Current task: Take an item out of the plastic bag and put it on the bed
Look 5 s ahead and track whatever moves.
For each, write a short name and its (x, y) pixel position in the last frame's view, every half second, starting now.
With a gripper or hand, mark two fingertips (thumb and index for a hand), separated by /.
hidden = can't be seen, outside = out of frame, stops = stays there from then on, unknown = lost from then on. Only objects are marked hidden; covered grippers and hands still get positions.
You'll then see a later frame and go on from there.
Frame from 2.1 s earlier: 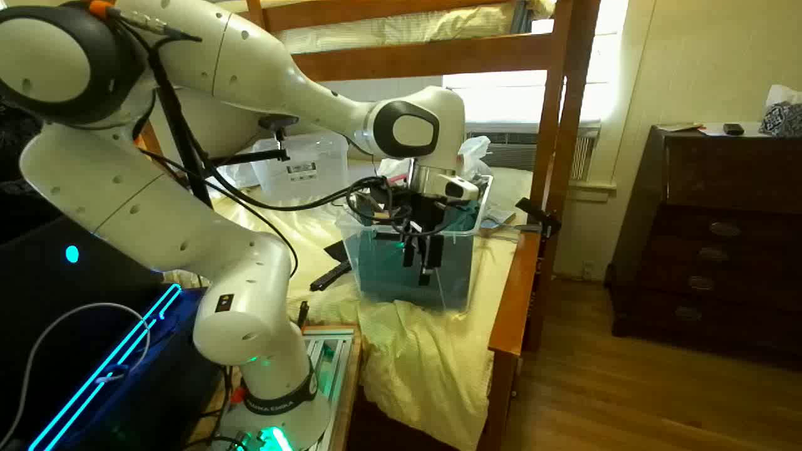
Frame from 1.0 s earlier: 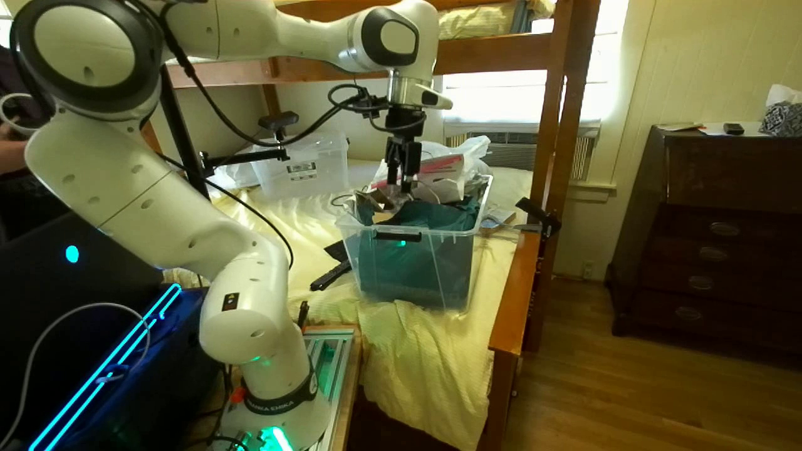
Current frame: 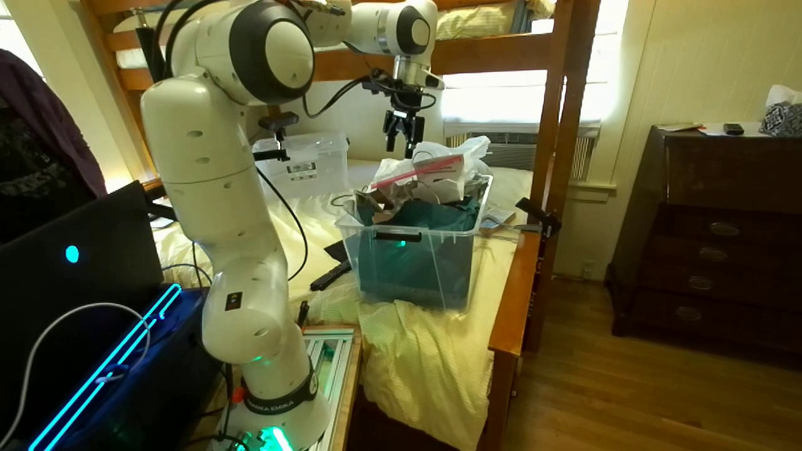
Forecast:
white VR controller: hidden hidden (2, 192) (5, 201) (15, 213) (31, 209) (44, 206) (53, 213) (58, 213) (35, 180) (52, 187)
human hand: outside outside outside outside (13, 215)/(25, 231) (26, 209)/(38, 223) (39, 208)/(52, 219) (45, 214)/(60, 223) (48, 214)/(66, 221) (37, 180)/(61, 180) (52, 187)/(77, 189)
gripper: (409, 158)/(392, 152) (430, 154)/(413, 148) (447, 151)/(430, 142) (429, 147)/(412, 137) (428, 153)/(411, 143) (437, 166)/(421, 156) (440, 165)/(422, 156) (442, 171)/(423, 163) (444, 178)/(426, 170) (447, 181)/(427, 173) (450, 185)/(431, 177)

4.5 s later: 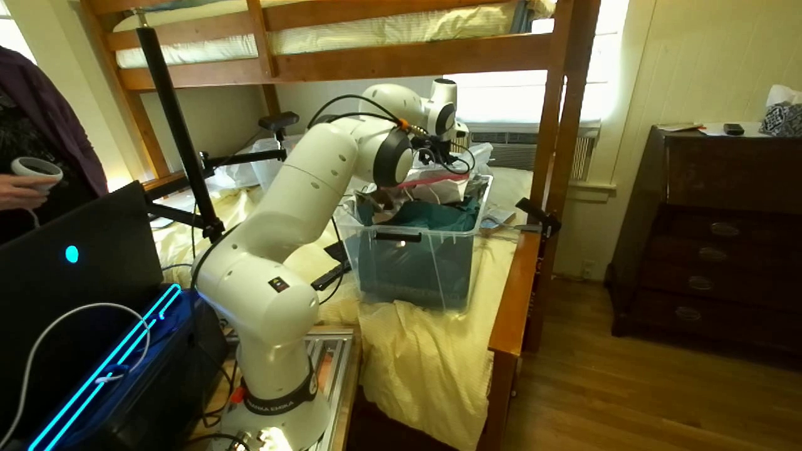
white VR controller: (34, 179) (51, 186) (68, 194) (74, 198) (76, 201) (74, 198) (66, 193) (54, 192) (38, 193) (16, 199) (4, 204)
human hand: (36, 179)/(60, 179) (51, 186)/(76, 188) (65, 194)/(92, 197) (68, 199)/(95, 203) (69, 202)/(93, 207) (68, 199)/(94, 203) (60, 194)/(92, 198) (46, 192)/(83, 197) (27, 193)/(67, 200) (8, 200)/(34, 209) (0, 207)/(8, 218)
gripper: (447, 181)/(427, 173) (450, 184)/(430, 176) (456, 189)/(436, 182) (456, 190)/(437, 183) (456, 192)/(436, 186) (454, 192)/(439, 188) (453, 192)/(441, 189) (449, 185)/(444, 183) (445, 176)/(442, 175) (450, 167)/(448, 167) (451, 167)/(448, 166)

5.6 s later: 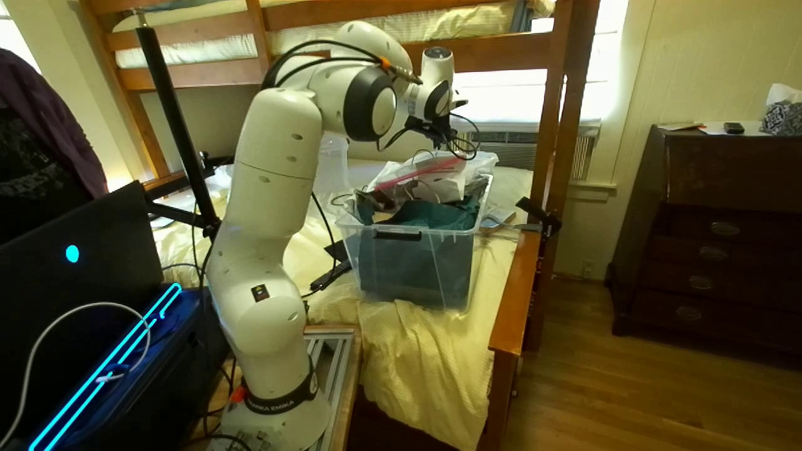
thin blue pen: hidden (426, 133) (403, 121) (380, 134) (361, 149) (358, 153) (355, 175) (334, 194) (321, 213) (338, 225) hidden
white VR controller: hidden hidden hidden hidden hidden (40, 195) (6, 204) (3, 221) (8, 233) (15, 227) (9, 219)
human hand: outside outside outside outside outside (21, 188)/(46, 202) outside outside outside (7, 226)/(22, 234) outside
gripper: (439, 148)/(436, 147) (432, 112)/(428, 112) (406, 100)/(403, 99) (388, 115)/(384, 113) (373, 137)/(370, 135) (370, 141)/(368, 139) (369, 163)/(366, 161) (335, 175)/(333, 173) (325, 199)/(323, 198) (346, 216)/(344, 214) (354, 212)/(351, 211)

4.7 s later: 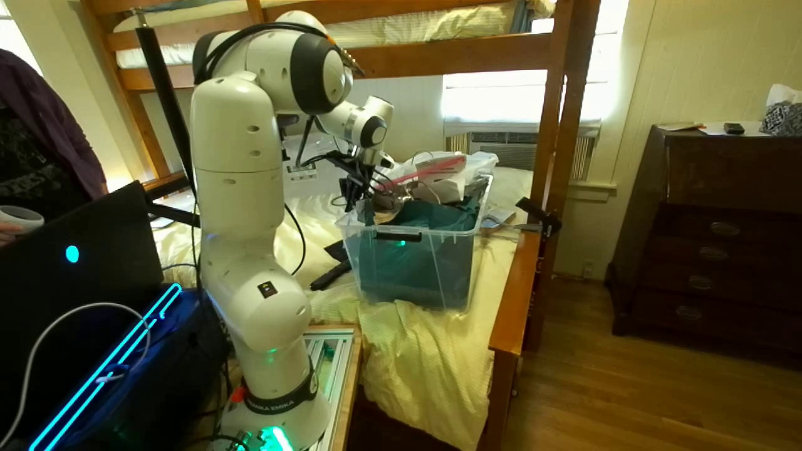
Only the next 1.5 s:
gripper: (351, 214)/(348, 213) (356, 211)/(350, 208) (365, 189)/(347, 182) (362, 138)/(342, 128)

